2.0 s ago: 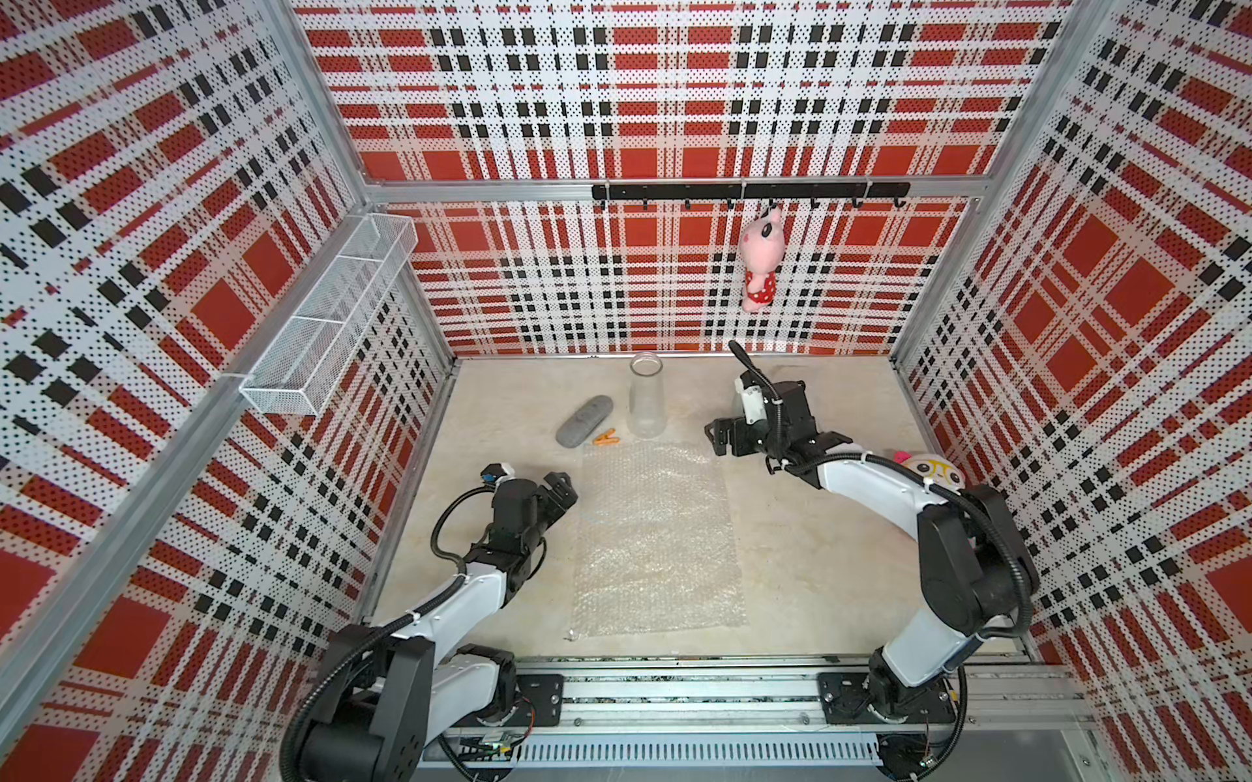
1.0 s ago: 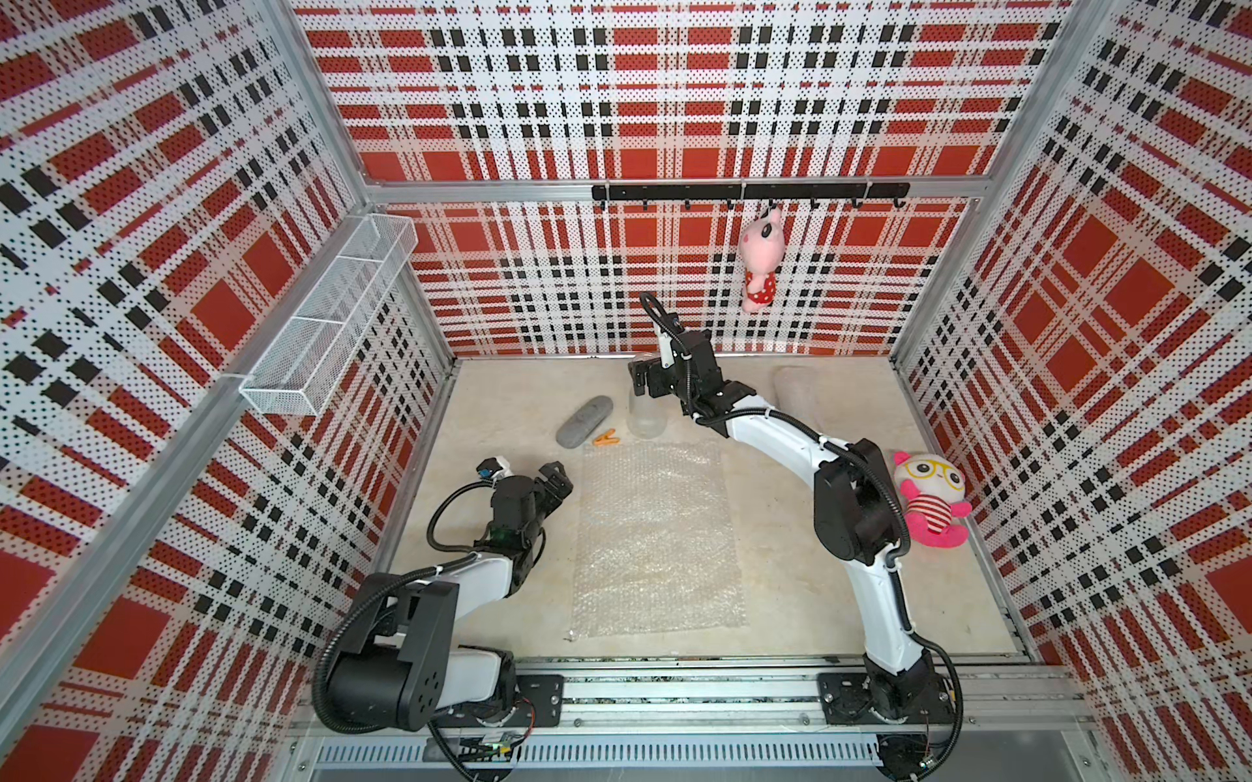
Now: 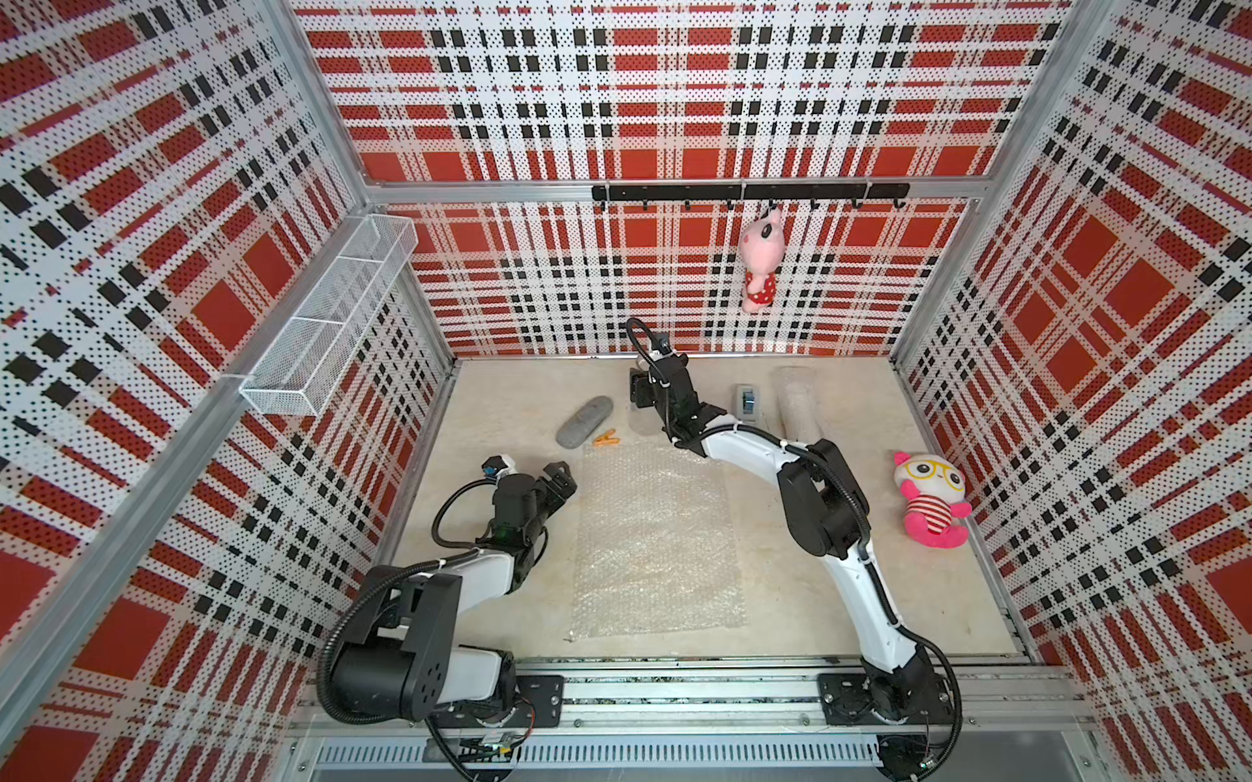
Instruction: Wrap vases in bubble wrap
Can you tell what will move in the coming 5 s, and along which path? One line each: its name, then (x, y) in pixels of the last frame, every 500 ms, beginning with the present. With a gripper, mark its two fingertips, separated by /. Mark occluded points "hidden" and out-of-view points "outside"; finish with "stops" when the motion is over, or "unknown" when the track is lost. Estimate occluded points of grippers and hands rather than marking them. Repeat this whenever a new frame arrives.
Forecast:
clear glass vase: (648, 397) (661, 401) (644, 420) (635, 471) (635, 494) (639, 501) (641, 507) (640, 500) (646, 471) stops
robot's right gripper: (633, 369)/(664, 365) (670, 359)/(696, 370) (676, 389)/(686, 409) (664, 446)/(666, 468) (680, 470)/(676, 494) (680, 485)/(676, 512) (678, 492)/(675, 519) (675, 485)/(671, 521) (676, 478)/(672, 518) (648, 401)/(683, 413) (629, 432)/(658, 404)

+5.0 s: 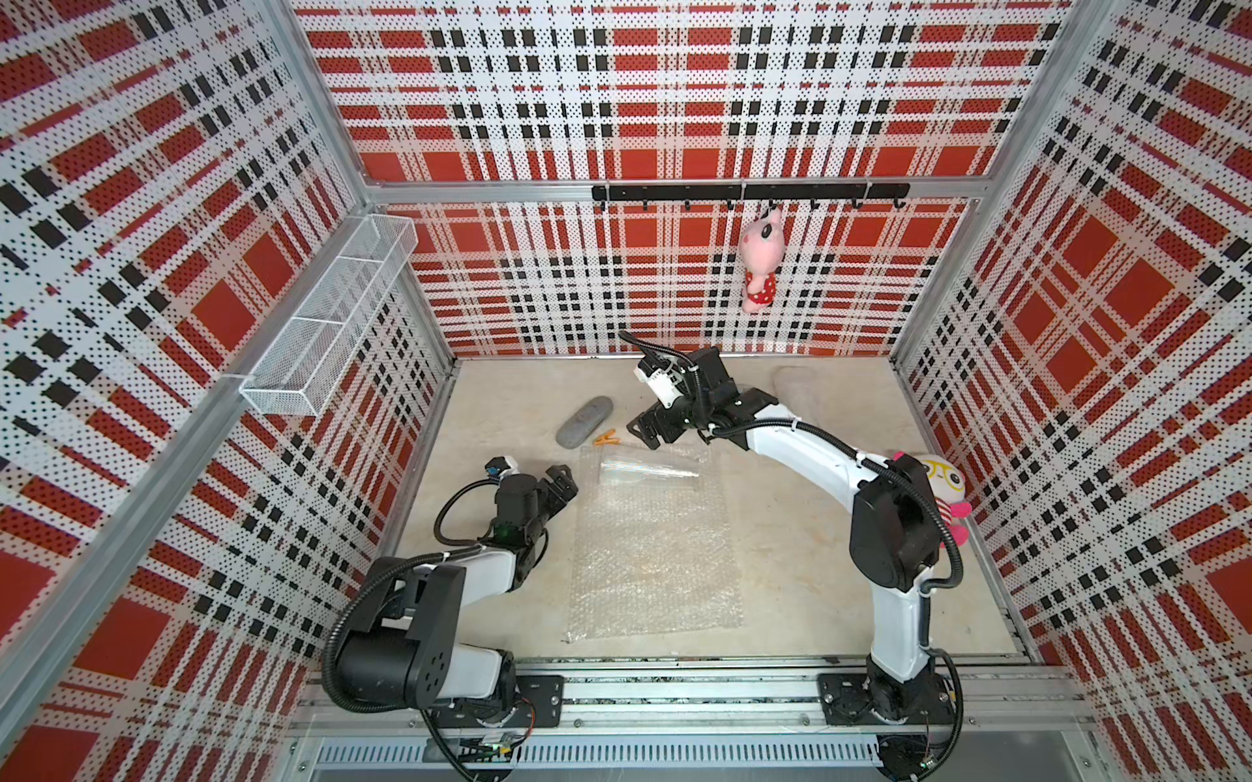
clear glass vase: (650, 475) (649, 475) (643, 464) (642, 458) (647, 463) (644, 506) (643, 524) (642, 524) (643, 514) (647, 502) (648, 501)
robot's right gripper: (630, 427)/(660, 401) (633, 485)/(652, 453) (631, 479)/(647, 445) (632, 474)/(646, 440) (642, 469)/(657, 433) (639, 535)/(647, 494) (638, 533)/(645, 492) (635, 535)/(644, 487) (629, 526)/(644, 475) (619, 535)/(635, 490) (626, 626)/(634, 587)

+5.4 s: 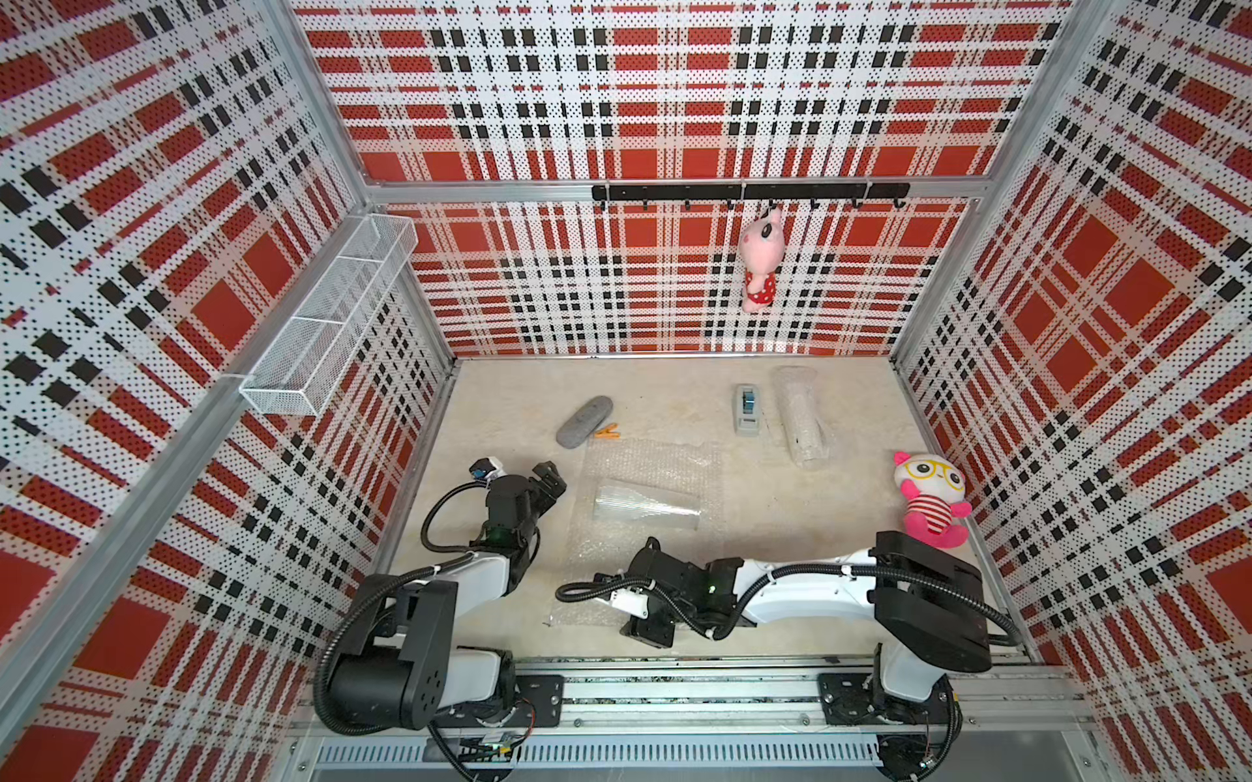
bubble wrap sheet: (642, 534) (642, 534) (642, 528) (640, 507) (643, 493) (644, 492) (645, 496) (647, 498) stops
robot's left gripper: (519, 493)/(551, 464) (519, 494)/(550, 465) (516, 495)/(548, 465) (506, 498)/(541, 467) (513, 498)/(550, 469) (538, 491)/(580, 469) (562, 487)/(604, 469) (562, 486)/(605, 468) stops
robot's right gripper: (623, 634)/(629, 603) (631, 629)/(634, 615) (630, 597)/(630, 594) (635, 529)/(636, 527) (643, 472)/(644, 471) (640, 479)/(641, 477) (643, 482)/(647, 476) (676, 466)/(689, 450) (653, 488)/(662, 476) stops

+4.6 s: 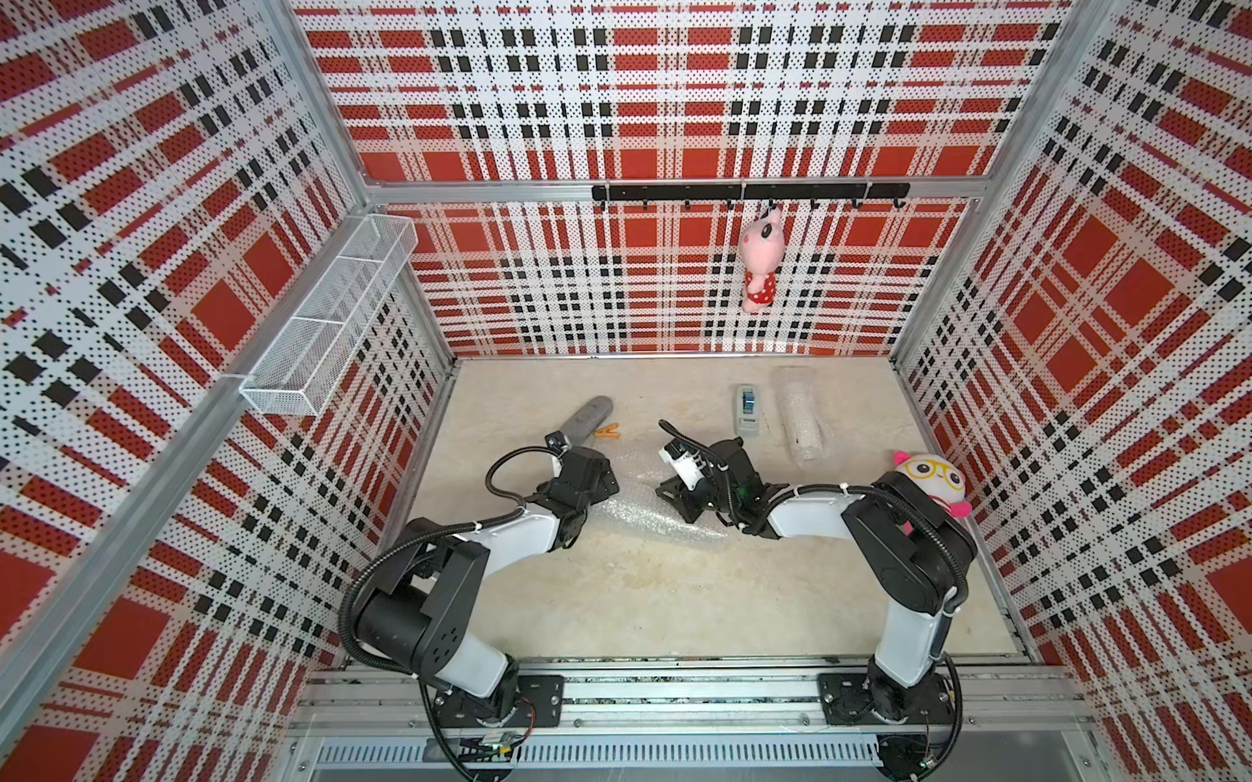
robot's left gripper: (562, 486)/(605, 469) (565, 474)/(608, 458) (568, 469)/(610, 453) (568, 467)/(611, 451) (569, 466)/(611, 450) (568, 466)/(610, 449) (548, 464)/(589, 442) (557, 515)/(595, 491) (595, 517)/(625, 496) (612, 513)/(641, 494) (616, 511)/(642, 491)
robot's right gripper: (657, 494)/(662, 488) (653, 487)/(656, 483) (659, 491)/(677, 472) (649, 522)/(673, 482) (649, 537)/(667, 502) (649, 535)/(665, 503) (640, 533)/(662, 507) (634, 534)/(656, 522) stops

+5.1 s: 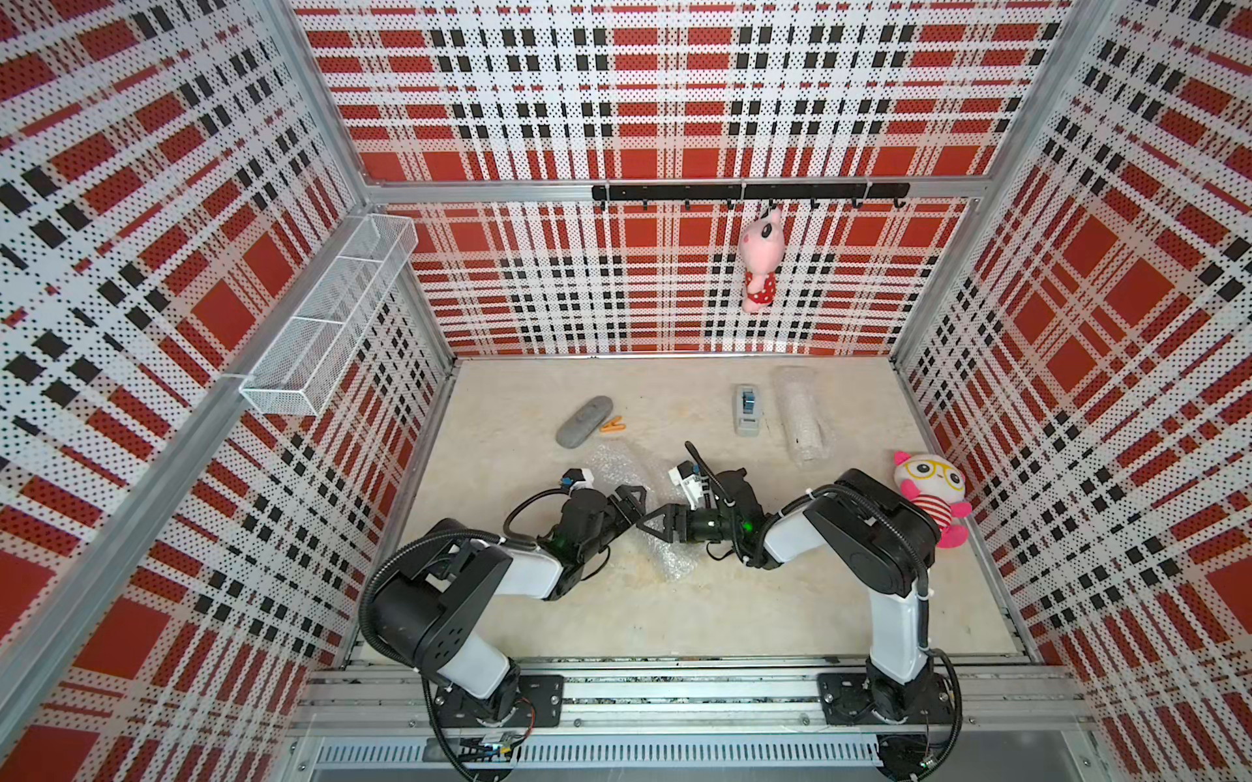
robot's right gripper: (638, 526)/(654, 527) (639, 529)/(651, 532) (640, 533)/(652, 534) (639, 532)/(656, 531) (653, 522)/(678, 510) (634, 548)/(669, 521) (630, 549)/(664, 522) (625, 536)/(651, 517) (632, 529)/(655, 514) (640, 524)/(653, 526) (649, 521)/(682, 513)

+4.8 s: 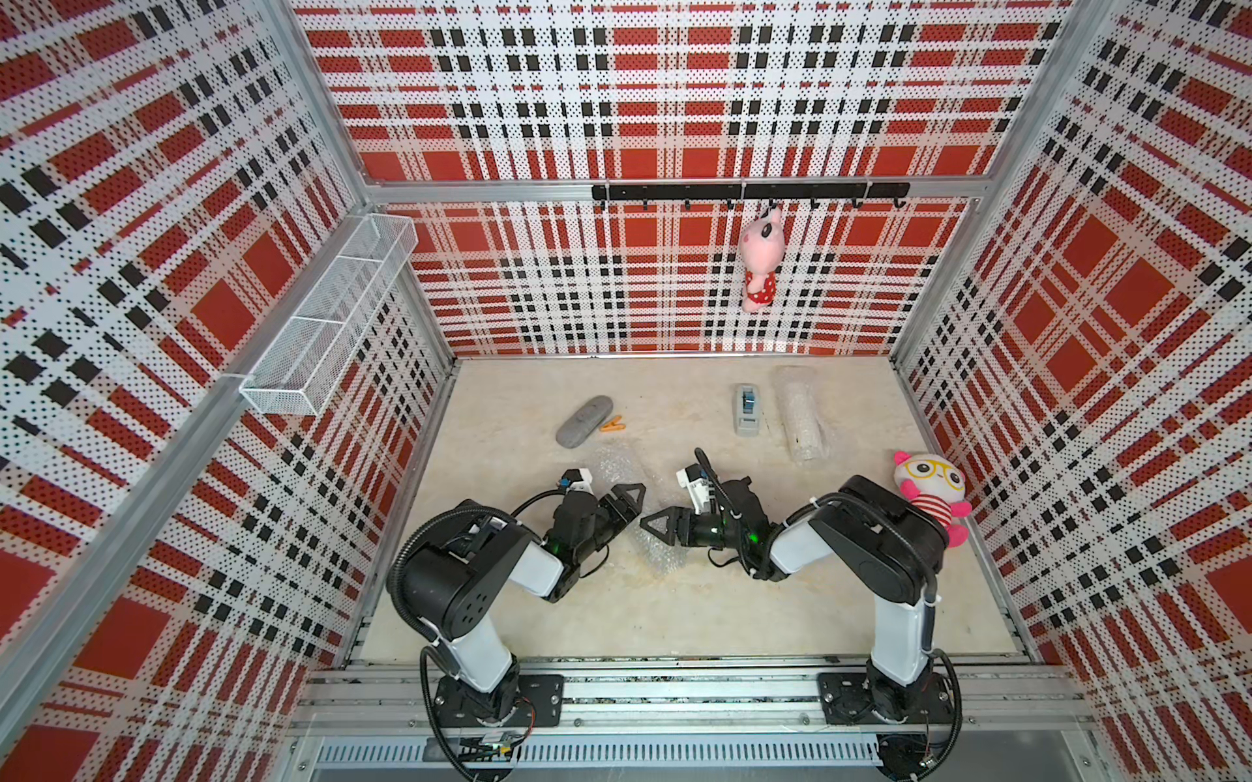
robot's right gripper: (642, 525)/(658, 526) (687, 492)/(729, 479) (681, 518)/(706, 518) (661, 527)/(675, 529) (668, 519)/(670, 519) (653, 518)/(656, 518) (640, 521)/(646, 520) (629, 529)/(635, 524) (634, 527)/(639, 523) (639, 517)/(647, 512) (662, 494)/(670, 489)

